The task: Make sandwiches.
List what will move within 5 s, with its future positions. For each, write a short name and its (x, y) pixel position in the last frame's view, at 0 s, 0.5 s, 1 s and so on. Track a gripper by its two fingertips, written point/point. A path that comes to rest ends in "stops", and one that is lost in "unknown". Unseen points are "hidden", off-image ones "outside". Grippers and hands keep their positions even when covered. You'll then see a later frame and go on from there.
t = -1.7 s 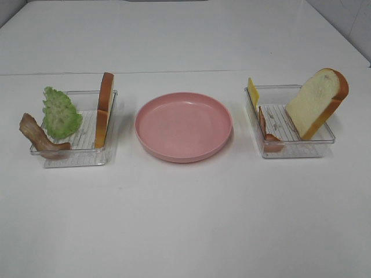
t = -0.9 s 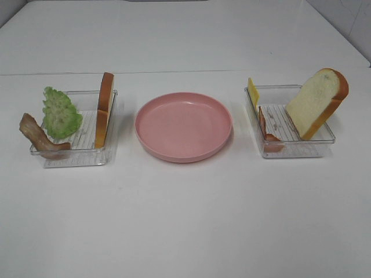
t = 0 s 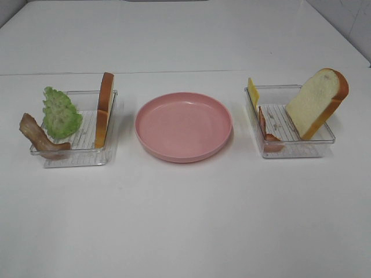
white bread slice: (104, 110) (104, 110) (104, 110) (104, 110) (104, 110) (104, 110) (108, 94) (114, 71) (120, 47) (169, 69) (186, 96)
left gripper: outside outside outside (26, 62)/(82, 59) (63, 76)/(114, 79) (80, 90)/(124, 93) (89, 77)/(123, 80) (97, 51)/(121, 52) (106, 24)/(119, 24) (149, 51)/(162, 48) (165, 80)/(177, 76)

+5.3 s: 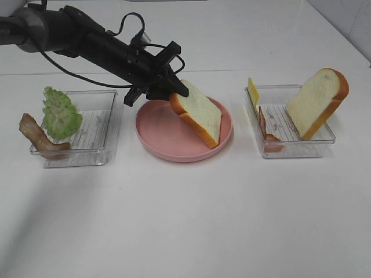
white bread slice: (197, 114) (190, 118) (181, 125) stops
green lettuce leaf: (61, 114) (61, 114) (61, 114) (61, 114) (61, 114) (61, 114) (61, 114) (61, 114) (61, 114) (61, 111) (73, 87)
left gripper: (175, 100)/(187, 94) (161, 108)/(197, 88) (134, 93)/(171, 83) (65, 57)/(108, 60) (27, 59)/(73, 63) (30, 88)/(71, 89) (35, 100)/(69, 102) (37, 98)/(66, 99) (44, 102)/(65, 102) (54, 99)/(58, 99) (68, 75)/(73, 75)

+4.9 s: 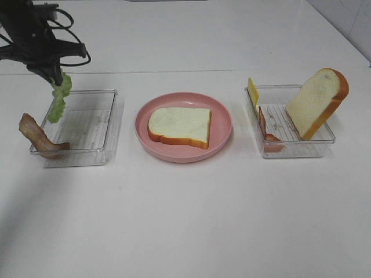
green lettuce leaf: (59, 97) (111, 61) (168, 69) (194, 95) (188, 113) (175, 118) (171, 118) stops
left gripper: (56, 85)/(60, 85) (103, 50)/(108, 49) (161, 58)/(166, 55) (190, 86)/(194, 83) (185, 98)/(190, 95) (158, 96)/(180, 92) (114, 72)/(149, 71) (71, 64)/(111, 69) (41, 82)/(81, 87) (17, 108)/(53, 110) (2, 129)/(33, 129)

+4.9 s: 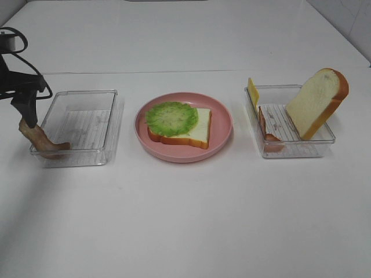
brown bacon strip: (42, 139) (42, 139) (43, 139) (61, 117) (93, 97) (132, 103) (171, 109) (183, 114) (180, 115) stops
left gripper: (0, 127)/(32, 127) (7, 136)/(33, 135) (18, 136)/(29, 135) (47, 108)/(52, 106) (88, 85)/(92, 83) (127, 96)/(132, 94) (167, 106)/(171, 104) (162, 109)/(188, 104) (112, 87)/(161, 80) (48, 46)/(111, 43) outside

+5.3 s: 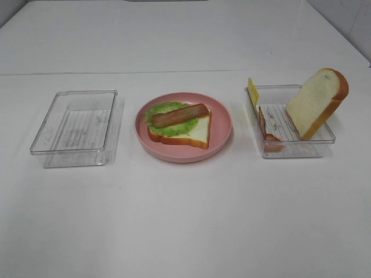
pinkish bacon strip: (267, 133) (267, 133) (267, 133) (267, 133) (267, 133) (267, 133) (267, 133) (268, 133) (268, 124) (254, 88) (208, 58)
right gripper: outside outside outside outside outside (295, 95)/(334, 99) (260, 108)/(294, 108) (255, 119)/(275, 119) (263, 113)/(267, 113) (254, 75)/(259, 76) (210, 37)/(214, 39)

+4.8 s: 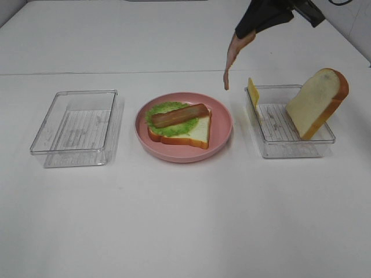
pinkish bacon strip: (233, 56) (170, 61) (158, 84) (168, 103) (181, 112) (184, 116) stops
right gripper: (237, 35)/(241, 38) (170, 40)/(174, 42) (160, 68)/(164, 70) (176, 94)/(180, 96) (185, 106)/(203, 112) (194, 90)/(228, 97) (227, 73)/(262, 75) (244, 64)/(274, 65) (239, 82)/(265, 81) (245, 93)/(267, 90) (254, 94)/(262, 92)

